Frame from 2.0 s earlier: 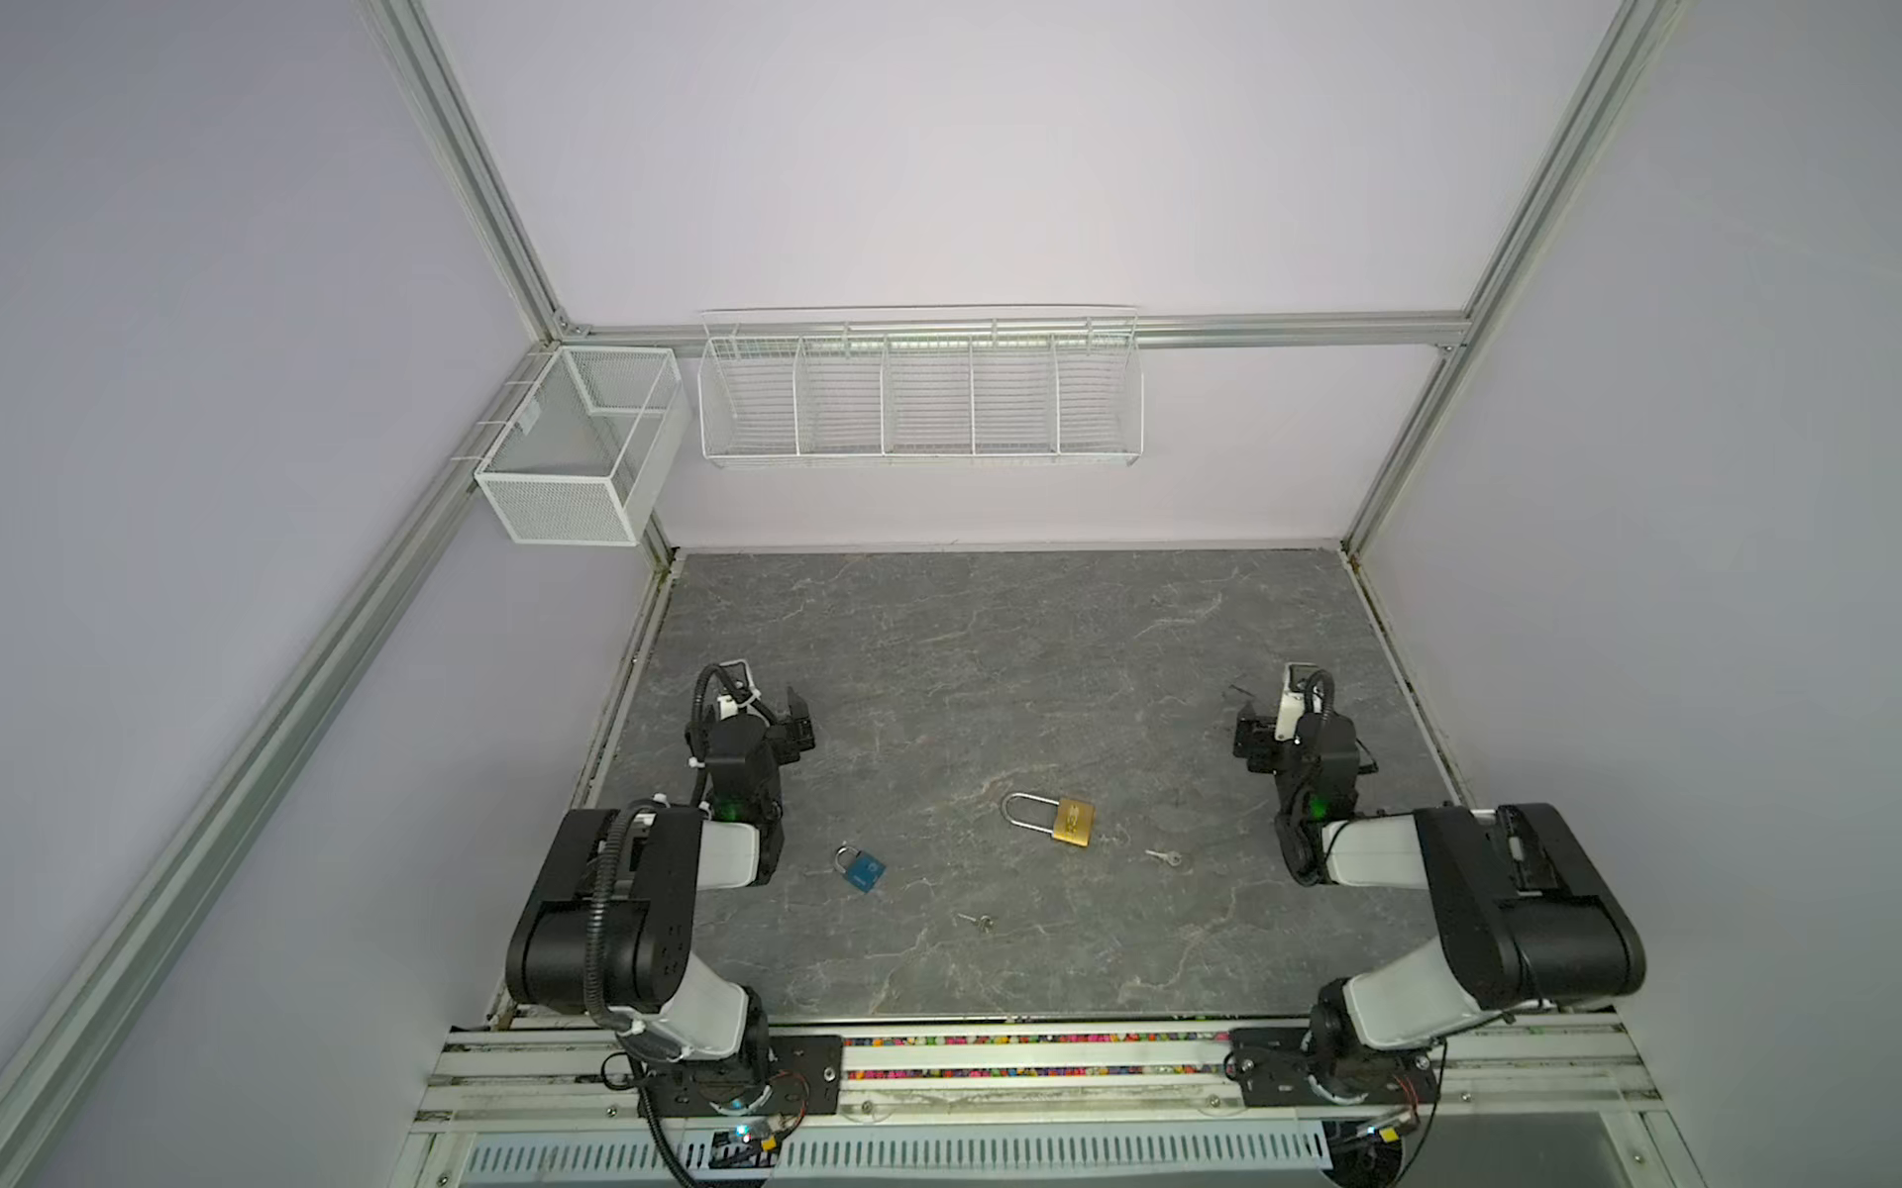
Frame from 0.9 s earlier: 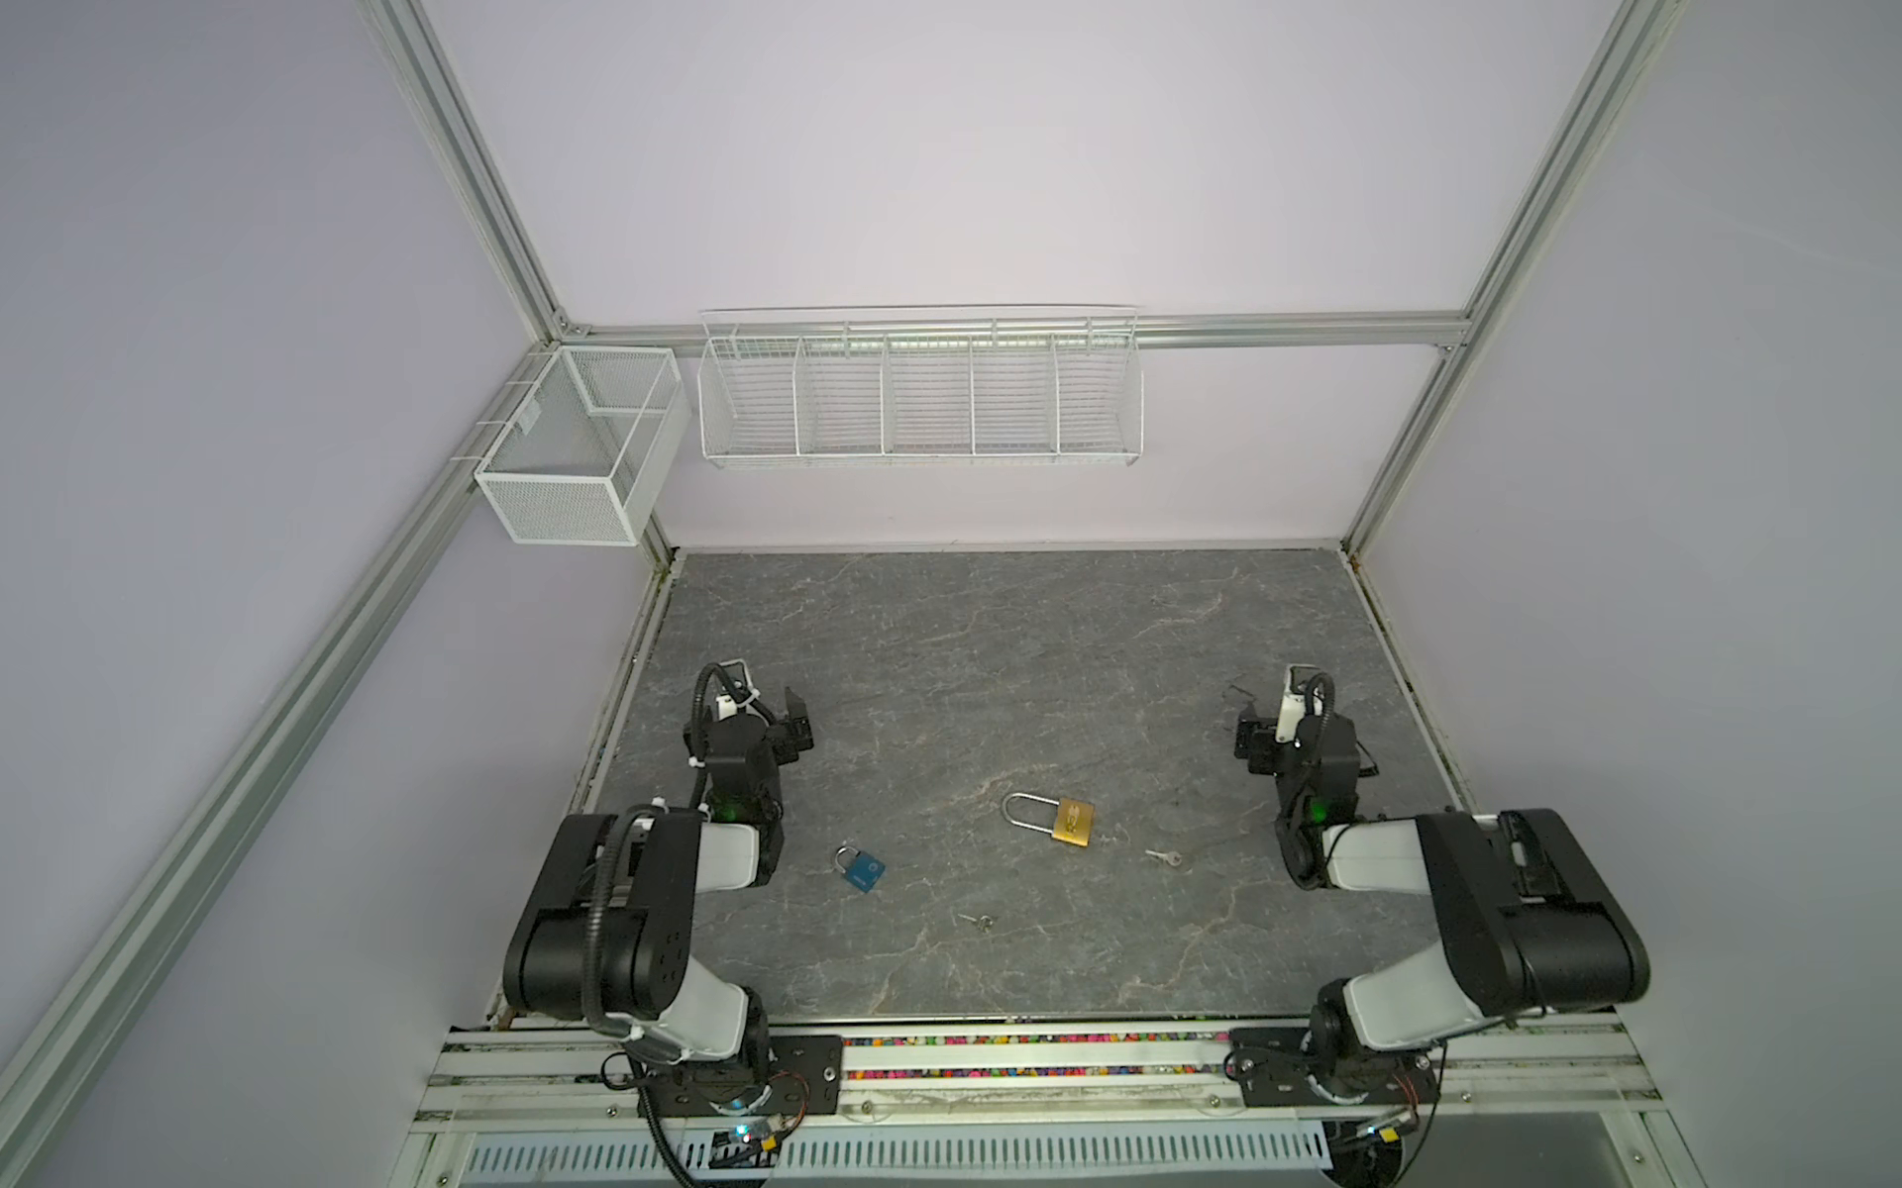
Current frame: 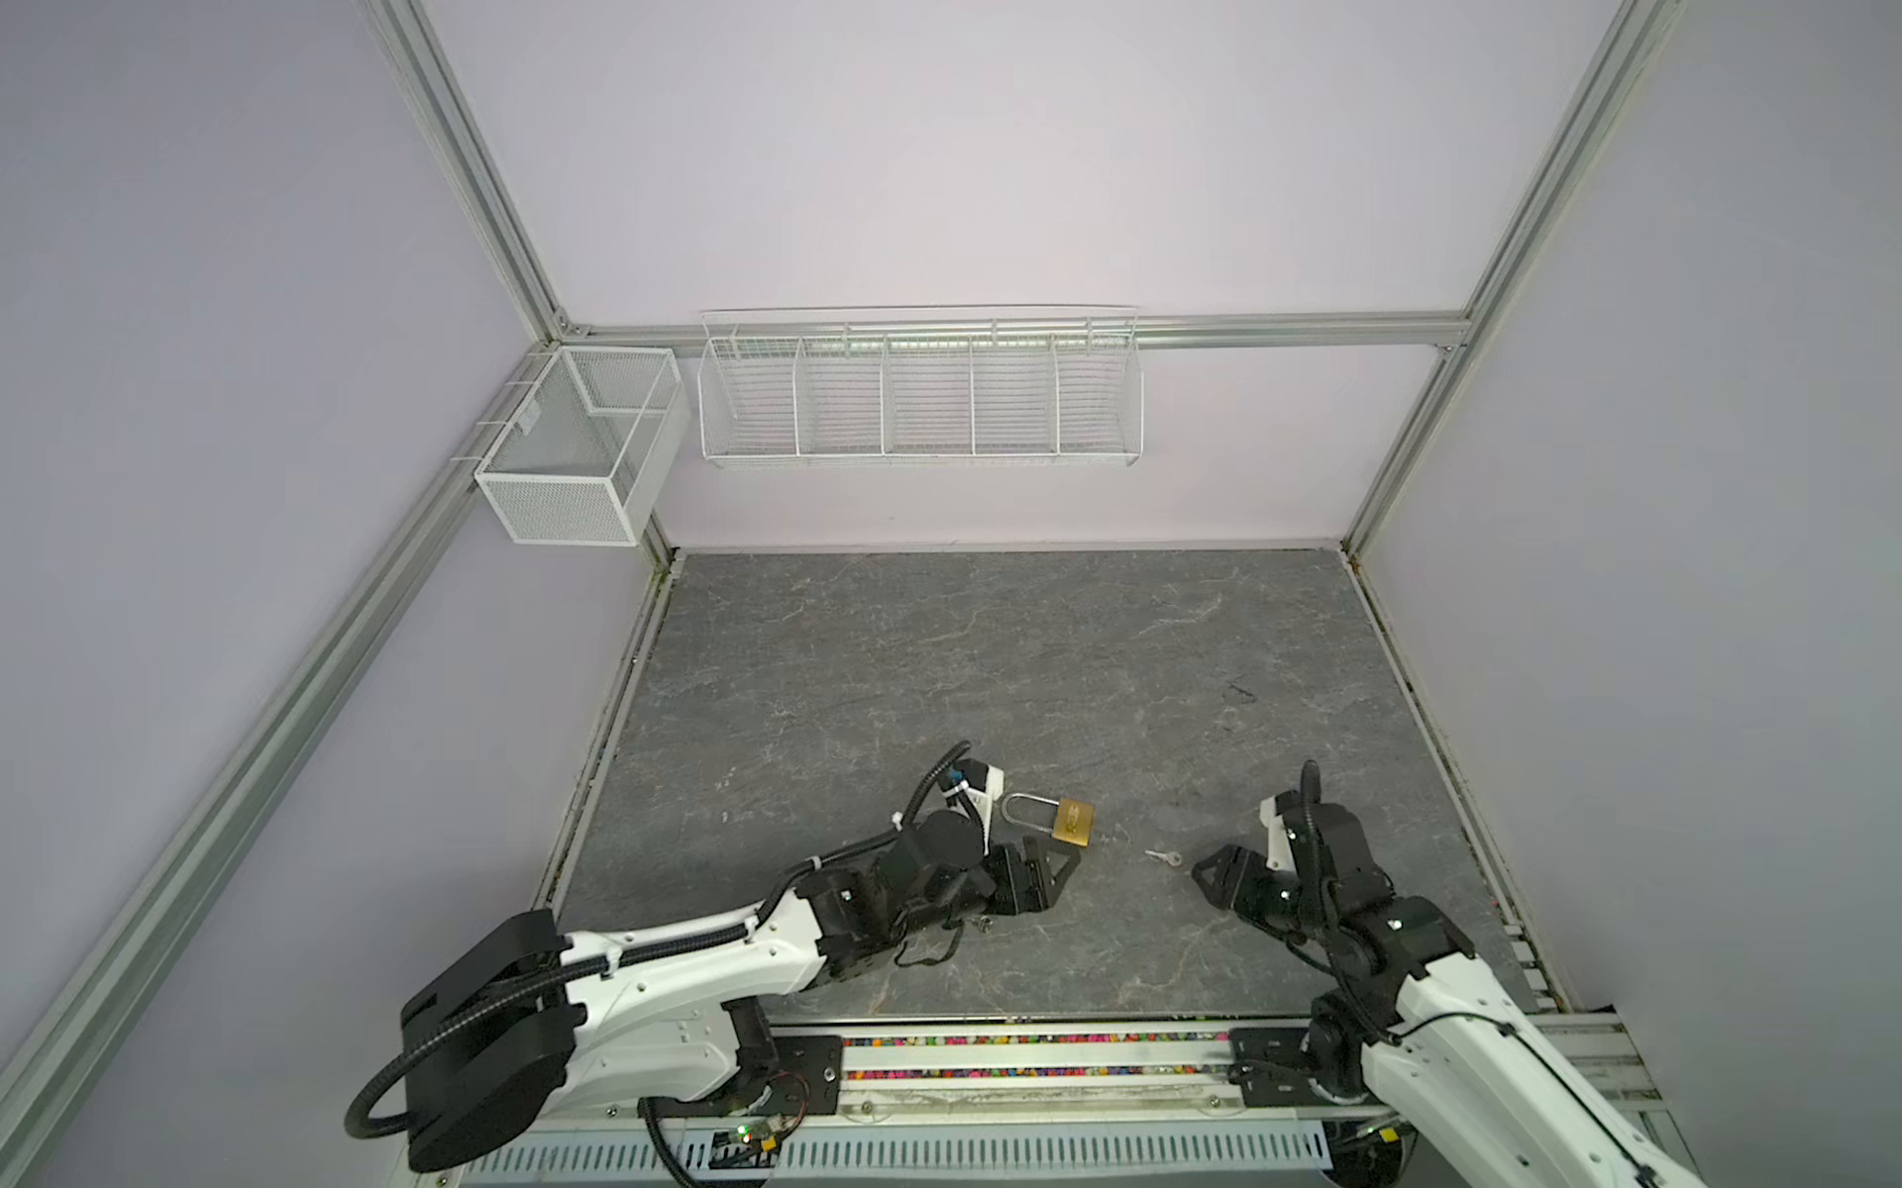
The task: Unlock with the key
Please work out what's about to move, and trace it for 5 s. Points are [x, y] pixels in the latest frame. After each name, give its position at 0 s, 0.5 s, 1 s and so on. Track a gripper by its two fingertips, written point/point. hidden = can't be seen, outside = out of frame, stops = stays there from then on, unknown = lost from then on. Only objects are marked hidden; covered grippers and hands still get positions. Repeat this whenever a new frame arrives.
small silver key: [1162, 855] [1162, 855] [1162, 855] [1165, 854] [1181, 850] [1189, 814] stops
left gripper: [1082, 849]/[1073, 861] [1117, 858]/[1108, 870] [1114, 850]/[1108, 862] [1111, 842]/[1105, 854] [1109, 835]/[1103, 850] [1120, 800]/[1115, 824] [1165, 808]/[1164, 846] [1189, 811]/[1191, 847] [1192, 811]/[1195, 834] [1190, 814]/[1191, 827] [1183, 807]/[1183, 816]
right gripper: [1195, 864]/[1201, 882] [1177, 855]/[1183, 870] [1174, 853]/[1179, 861] [1175, 854]/[1178, 860] [1182, 845]/[1185, 851] [1193, 809]/[1195, 815] stops

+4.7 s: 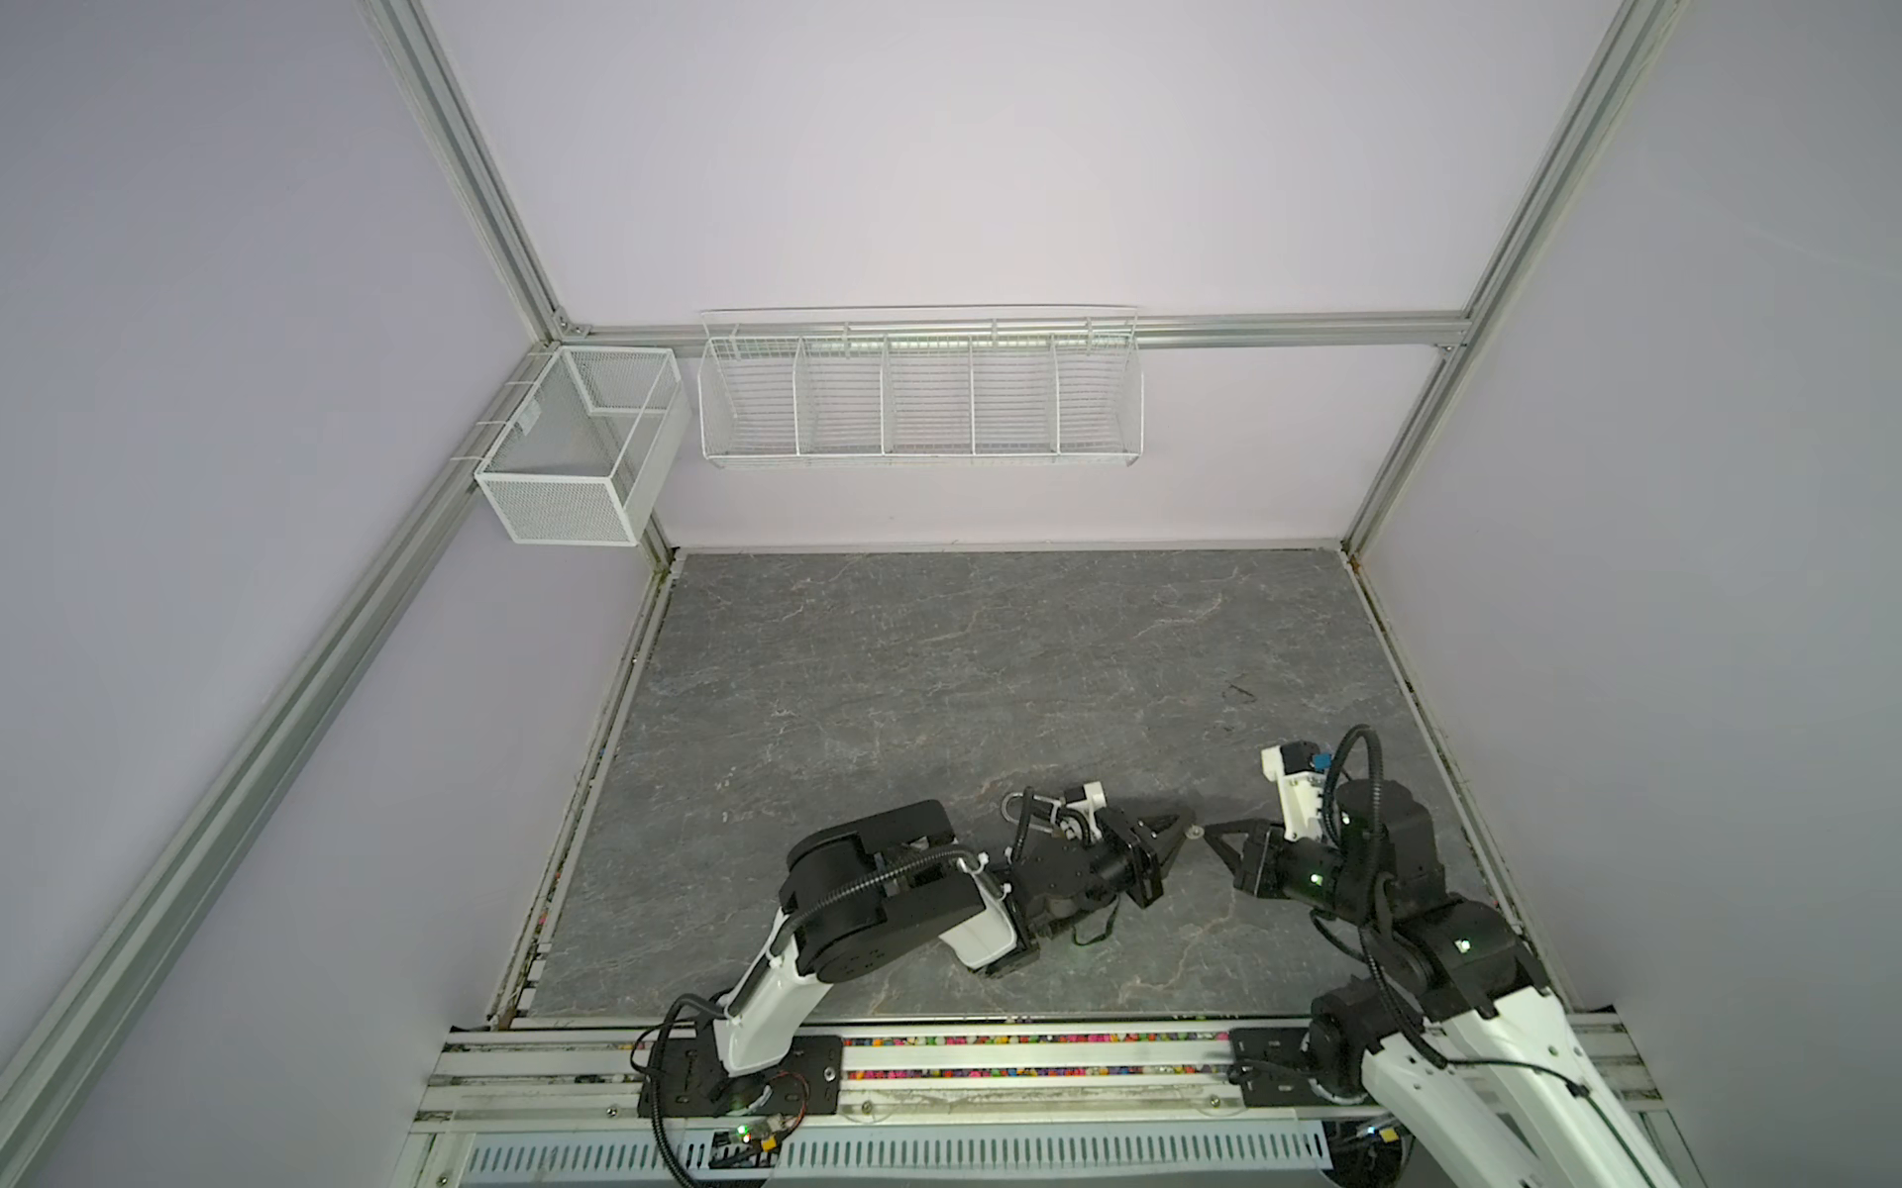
small silver key: [1195, 832] [1181, 820] [1167, 809] [1157, 800] [1166, 786] [1173, 779] [1180, 772] stops
left gripper: [1189, 817]/[1189, 826] [1178, 801]/[1178, 810] [1168, 785]/[1168, 794] [1162, 773]/[1162, 782] [1162, 767]/[1162, 776] [1171, 754]/[1171, 768] [1180, 741]/[1181, 759] [1181, 738]/[1182, 753] [1174, 734]/[1176, 748] stops
right gripper: [1204, 829]/[1204, 838] [1202, 808]/[1198, 817] [1201, 788]/[1192, 796] [1198, 766]/[1191, 782] [1185, 763]/[1176, 779] [1183, 767]/[1174, 780] [1186, 771]/[1177, 781] [1185, 769]/[1178, 779] stops

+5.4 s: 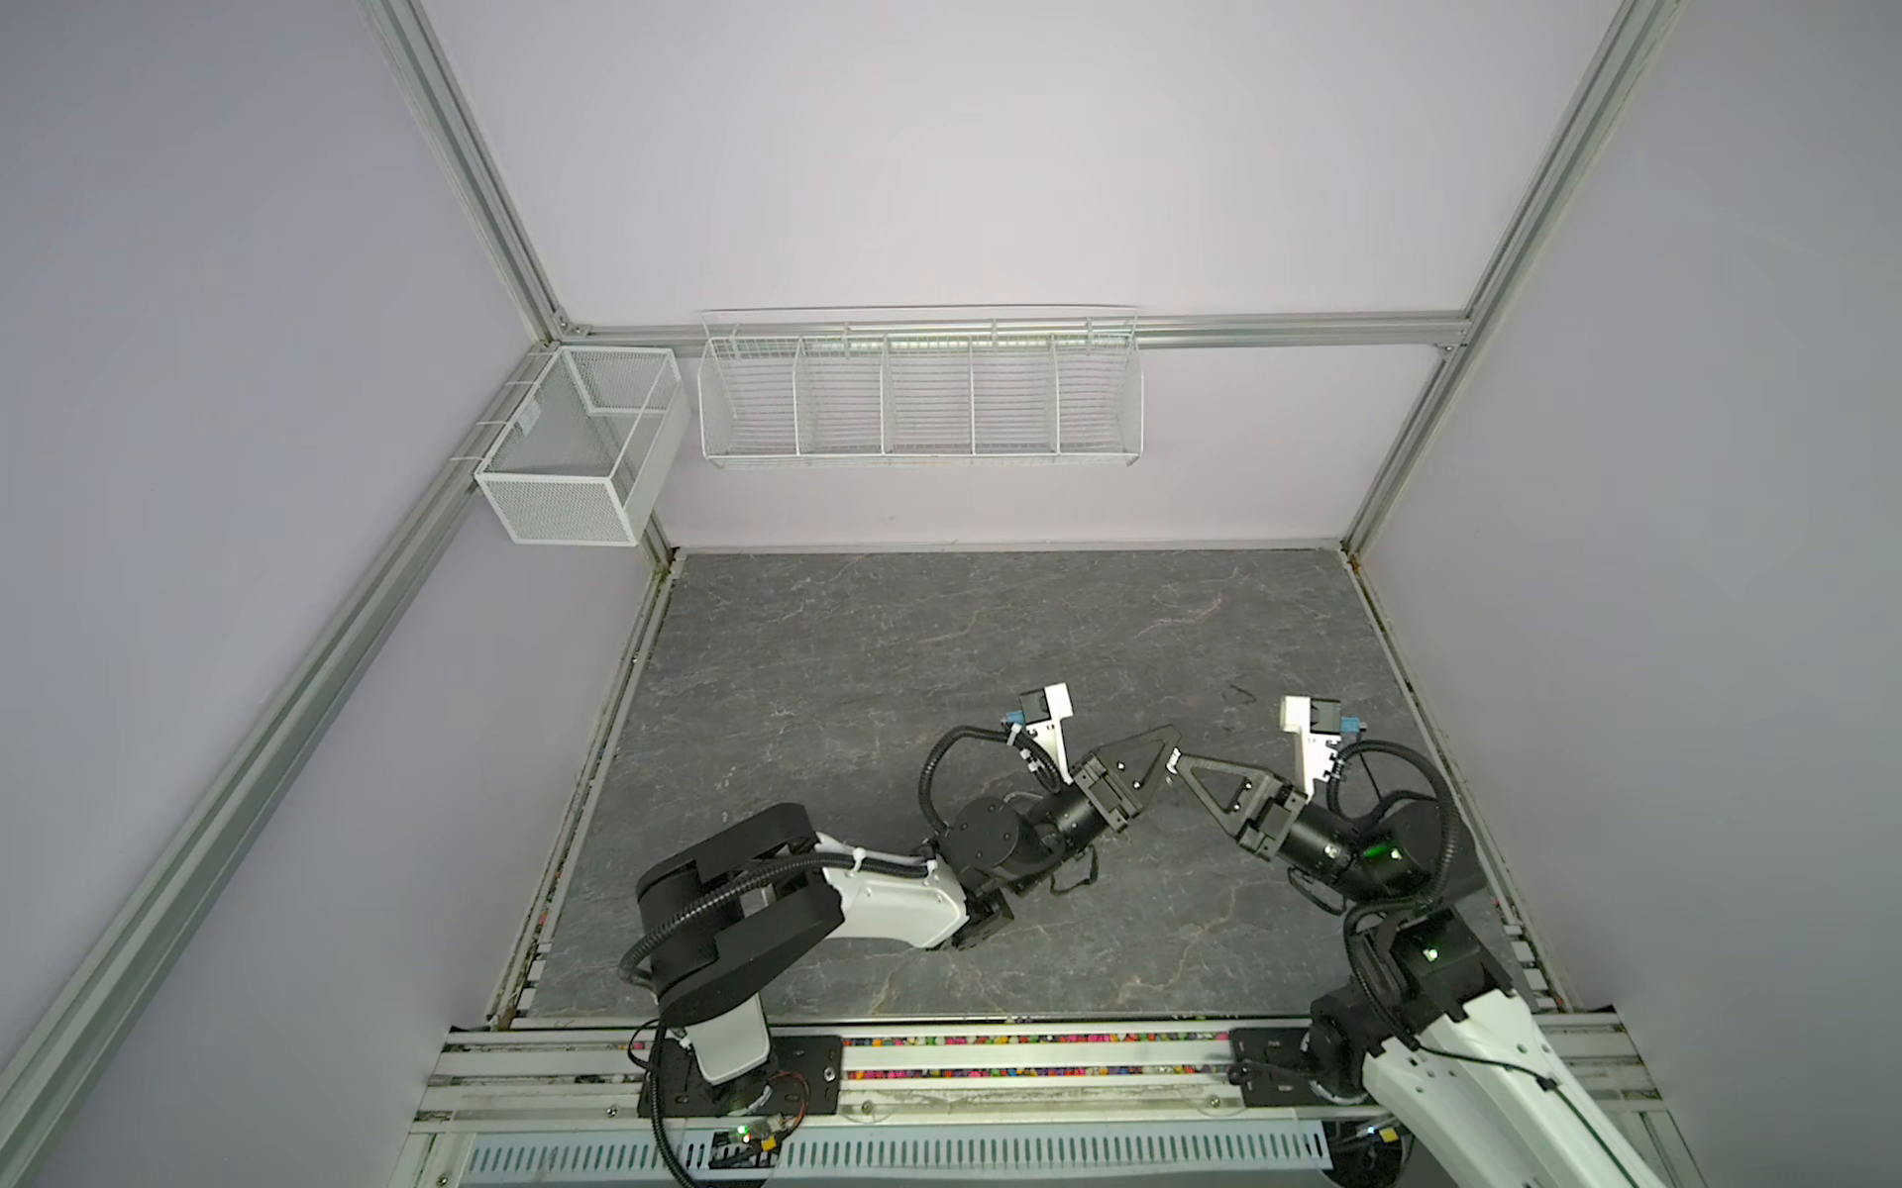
small silver key: [1171, 757] [1177, 775] [1155, 834] [1147, 849] [1163, 841] [1168, 839] [1168, 841] [1168, 843] [1168, 843] [1168, 843] [1153, 849]
left gripper: [1168, 725]/[1174, 745] [1112, 710]/[1108, 745] [1078, 739]/[1069, 769] [1087, 793]/[1060, 813] [1083, 829]/[1050, 829] [1082, 839]/[1048, 833] [1082, 838]/[1051, 833] [1082, 841]/[1055, 838] [1077, 837]/[1054, 836] [1071, 828]/[1050, 830] [1037, 823]/[1017, 828]
right gripper: [1180, 754]/[1177, 766] [1186, 781]/[1183, 790] [1161, 832]/[1161, 839] [1155, 852]/[1155, 858] [1172, 841]/[1172, 849] [1177, 839]/[1177, 848] [1177, 841]/[1177, 850] [1177, 843]/[1177, 852] [1177, 843]/[1177, 852] [1177, 843]/[1177, 852] [1162, 852]/[1162, 861]

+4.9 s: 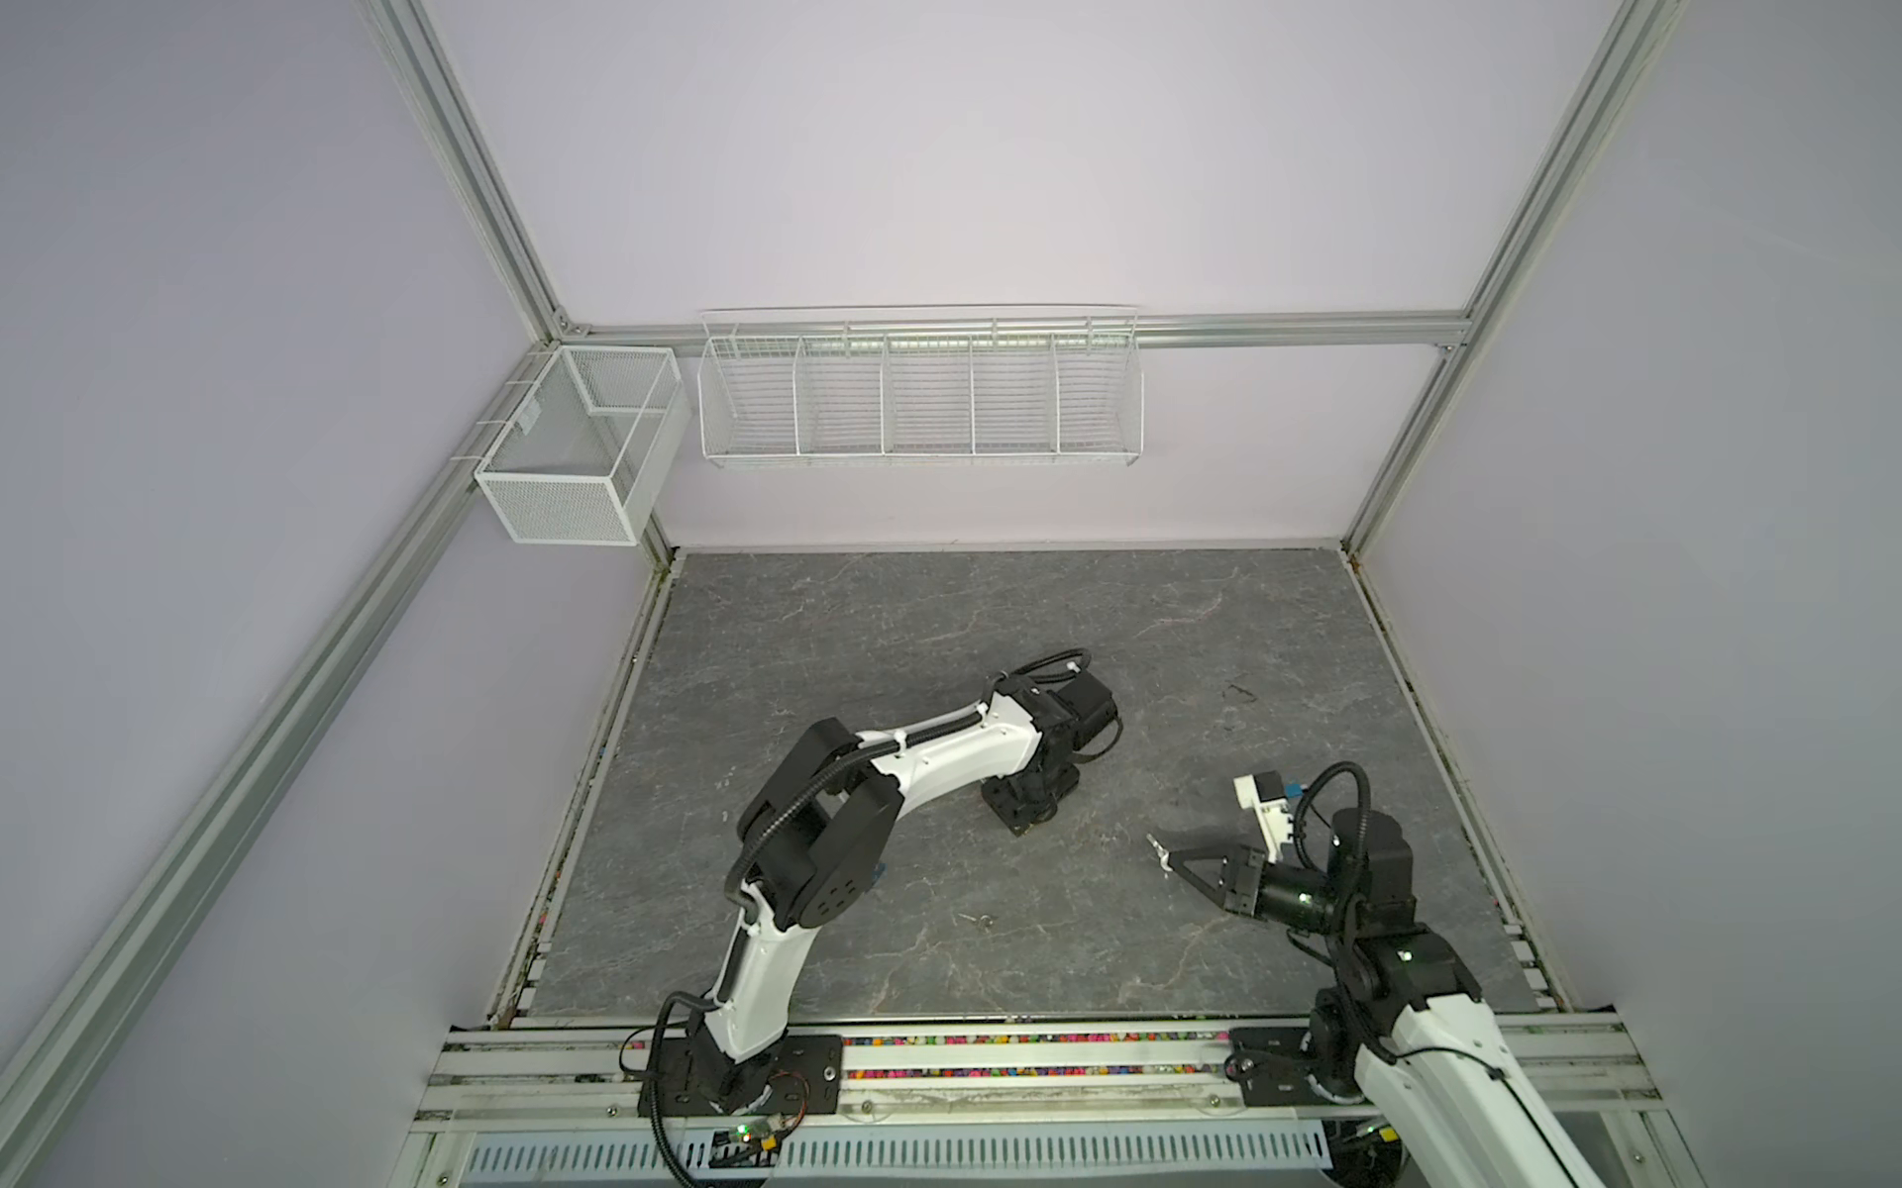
small silver key: [1156, 849] [1135, 849] [1117, 864] [1116, 840] [1119, 832] [1119, 827] [1117, 821] [1122, 810] [1126, 803] [1130, 816] [1135, 823]
left gripper: [1031, 826]/[1010, 829] [1076, 808]/[1058, 823] [1097, 790]/[1085, 811] [1112, 784]/[1100, 811] [1114, 784]/[1100, 813] [1113, 784]/[1100, 814] [1116, 784]/[1104, 809] [1120, 775]/[1108, 801] [1123, 770]/[1111, 797] [1125, 783]/[1113, 810] [1126, 789]/[1116, 818]
right gripper: [1165, 852]/[1165, 861] [1144, 852]/[1144, 861] [1120, 861]/[1120, 870] [1121, 842]/[1122, 851] [1123, 833]/[1125, 841] [1123, 829]/[1125, 836] [1123, 824]/[1123, 832] [1128, 813]/[1128, 822] [1129, 808]/[1129, 817] [1133, 820]/[1133, 829] [1139, 824]/[1139, 833]

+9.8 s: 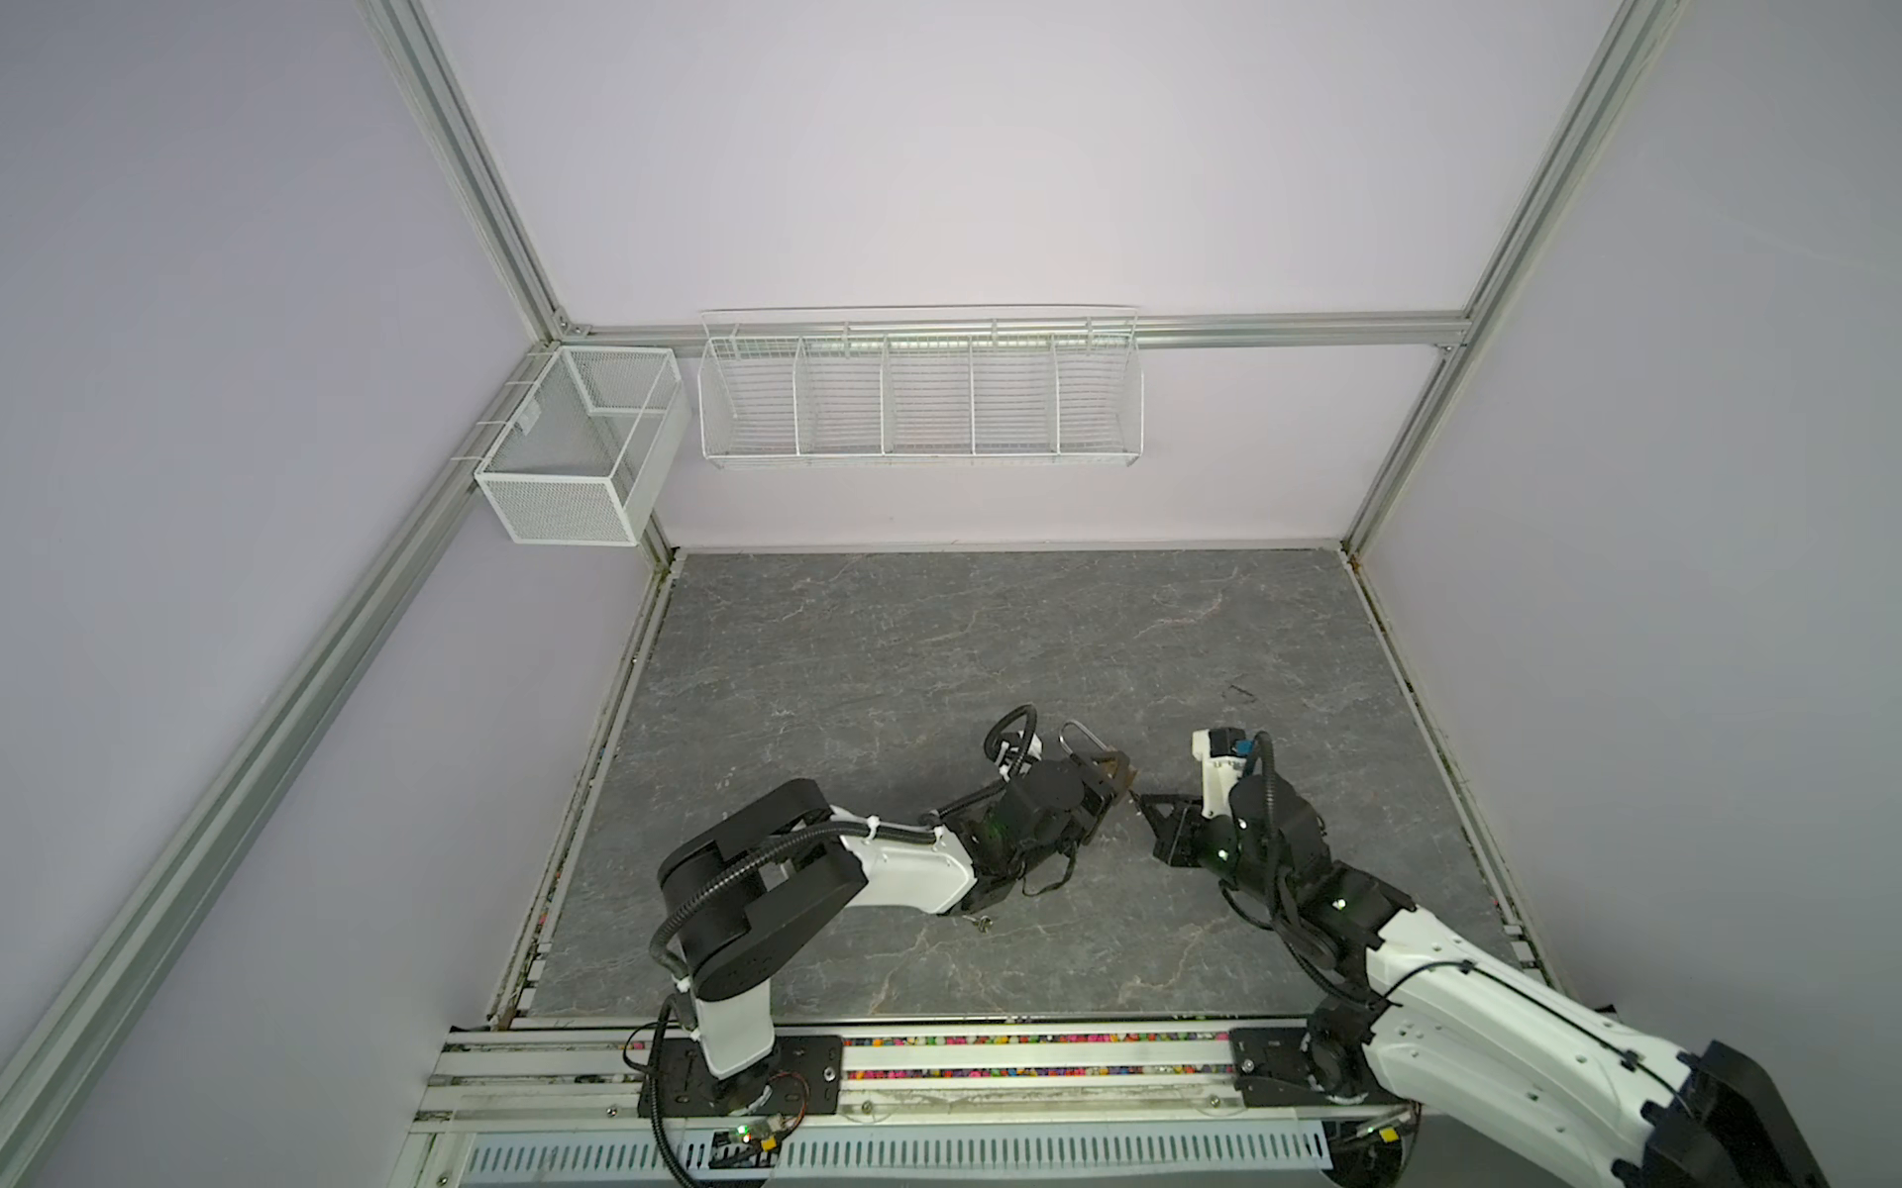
small silver key: [1132, 790] [1134, 792] [1143, 790] hidden hidden [1171, 728] [1150, 757] hidden hidden hidden hidden
left gripper: [1123, 757]/[1114, 787] [1125, 759]/[1116, 789] [1133, 763]/[1127, 792] [1145, 741]/[1149, 769] [1132, 704]/[1137, 732] [1091, 737]/[1091, 760] [1091, 734]/[1088, 757] [1118, 751]/[1112, 780] [1125, 733]/[1111, 761] [1128, 705]/[1104, 733] [1158, 695]/[1128, 721]
right gripper: [1135, 793]/[1135, 802] [1137, 793]/[1137, 802] [1145, 790]/[1145, 800] [1194, 783]/[1193, 795] [1232, 769]/[1229, 779] [1174, 725]/[1174, 731] [1150, 754]/[1150, 763] [1165, 772]/[1167, 778] [1190, 790]/[1192, 797] [1217, 809]/[1218, 817] [1230, 830]/[1230, 839]

